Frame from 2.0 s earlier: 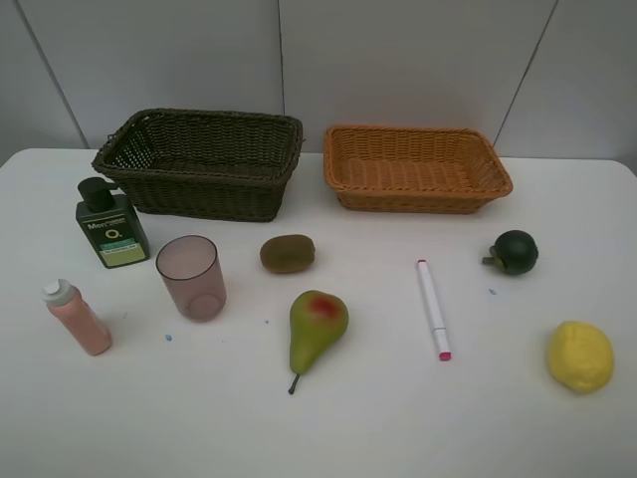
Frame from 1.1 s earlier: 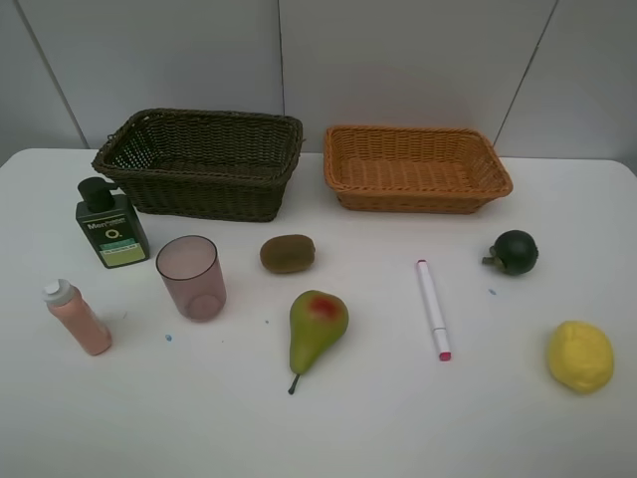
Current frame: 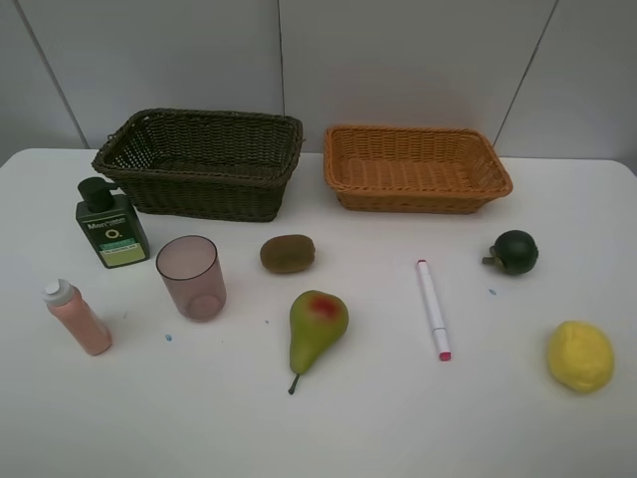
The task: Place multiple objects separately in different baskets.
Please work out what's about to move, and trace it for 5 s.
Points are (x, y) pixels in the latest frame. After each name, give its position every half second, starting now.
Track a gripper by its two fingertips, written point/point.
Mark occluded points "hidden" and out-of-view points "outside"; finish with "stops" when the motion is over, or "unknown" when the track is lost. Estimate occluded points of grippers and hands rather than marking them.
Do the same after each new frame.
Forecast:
yellow lemon: (579, 356) (579, 356) (579, 356) (579, 356) (579, 356) (579, 356) (579, 356) (579, 358) (577, 364) (575, 307) (577, 167)
black robot gripper: outside outside outside (584, 285)/(635, 282) (568, 308)/(635, 306) (559, 340)/(635, 337) (543, 349)/(631, 358) (530, 359)/(614, 370) (539, 364)/(610, 370) (540, 309)/(608, 313) (542, 172)/(609, 170)

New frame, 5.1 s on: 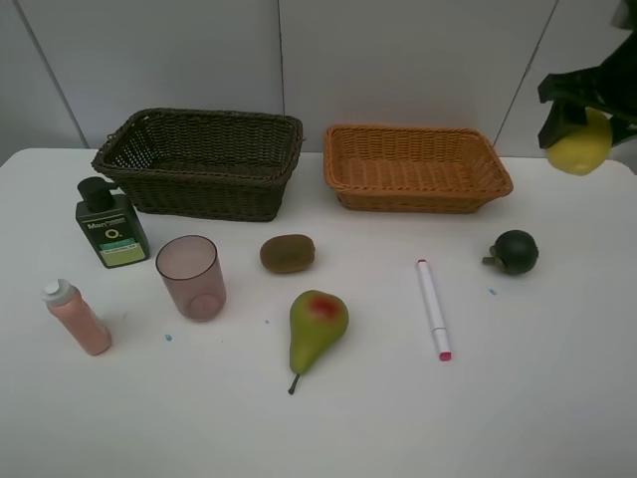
yellow lemon: (577, 141) (511, 130) (475, 158) (464, 171) (460, 172) (457, 172) stops
black robot gripper: (542, 147)/(609, 144) (483, 137)/(536, 133) (453, 161)/(498, 160) (442, 175)/(485, 173) (433, 177)/(482, 180) (444, 164)/(501, 166) (462, 149)/(526, 145) (477, 167)/(545, 161) (484, 217)/(550, 212) (485, 253)/(548, 247) (487, 263)/(544, 258)

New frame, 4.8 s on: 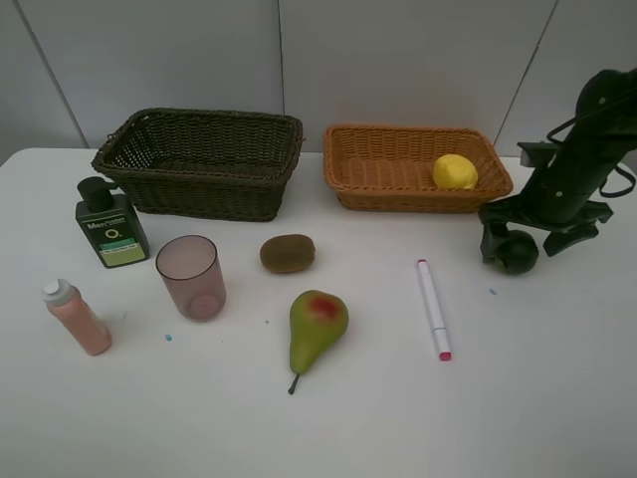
dark round mangosteen: (514, 252) (514, 252) (517, 232) (523, 181) (499, 164) (457, 166) (417, 167) (400, 165) (383, 164) (370, 162) (369, 162)
black robot gripper: (487, 262)/(548, 255) (488, 264)/(539, 261) (490, 244)/(536, 244) (493, 192)/(543, 193) (470, 174)/(518, 175) (430, 175)/(475, 176) (394, 176)/(436, 176) (391, 173)/(436, 175) (388, 170)/(436, 174) (389, 170)/(442, 175) (404, 178)/(466, 179)

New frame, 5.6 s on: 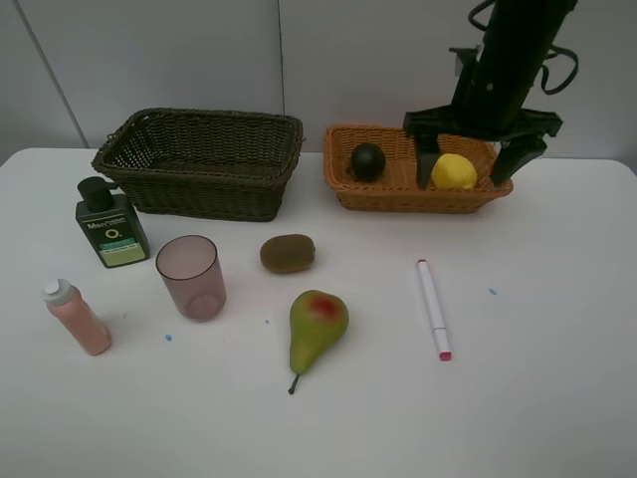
white marker with pink ends: (434, 310) (434, 310) (434, 310) (434, 310) (434, 310) (434, 310) (437, 314) (435, 269) (429, 193) (391, 120) (333, 82)
black robot gripper: (422, 188)/(496, 185) (410, 245)/(480, 244) (402, 289)/(468, 289) (404, 296)/(462, 296) (406, 302)/(457, 302) (411, 308)/(451, 308) (428, 314)/(444, 313) (426, 270)/(443, 268) (420, 194)/(437, 192) (383, 122)/(399, 120) (325, 92)/(342, 89)

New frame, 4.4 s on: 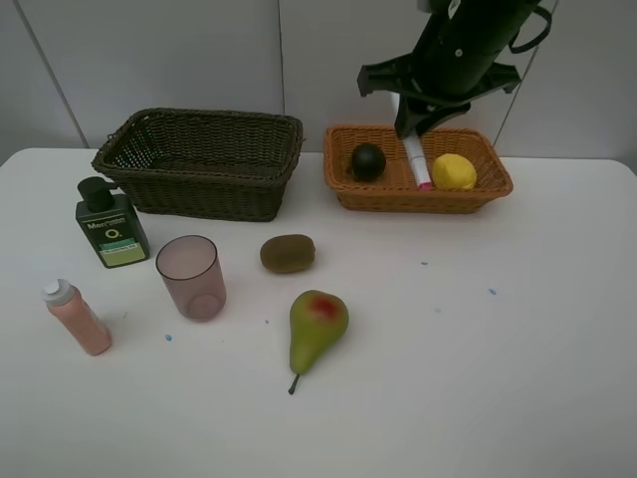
white marker with pink ends: (410, 137) (344, 77) (306, 93) (268, 109) (239, 127) (239, 148) (234, 163) (215, 182) stops
black robot gripper: (401, 137)/(418, 135) (336, 86)/(353, 83) (298, 107)/(313, 104) (260, 129)/(274, 125) (231, 151)/(244, 146) (230, 172)/(245, 165) (223, 178)/(240, 161) (229, 181)/(247, 160) (270, 179)/(315, 162) (311, 177)/(384, 164) (309, 192)/(399, 198)

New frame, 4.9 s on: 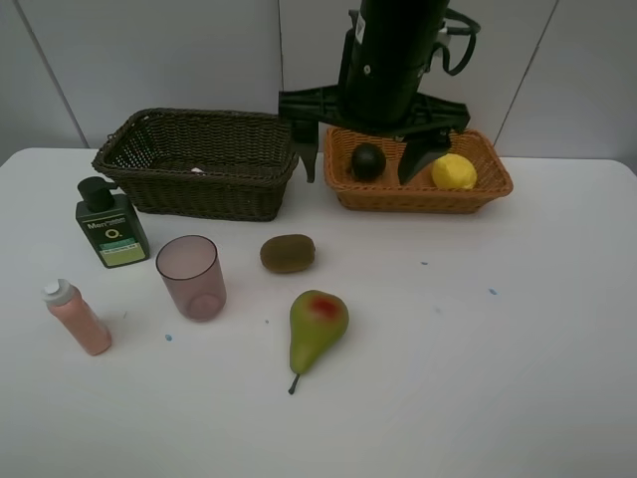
green pear with red blush: (317, 331) (317, 331) (317, 331) (317, 331) (317, 331) (317, 331) (317, 331) (317, 331) (317, 331) (312, 333) (333, 299)
black robot gripper: (311, 182)/(402, 184) (302, 223)/(390, 243) (294, 258)/(378, 293) (289, 264)/(373, 298) (291, 272)/(372, 303) (280, 292)/(359, 322) (277, 308)/(352, 339) (278, 316)/(352, 344) (276, 316)/(350, 344) (280, 320)/(342, 343) (300, 288)/(364, 309)

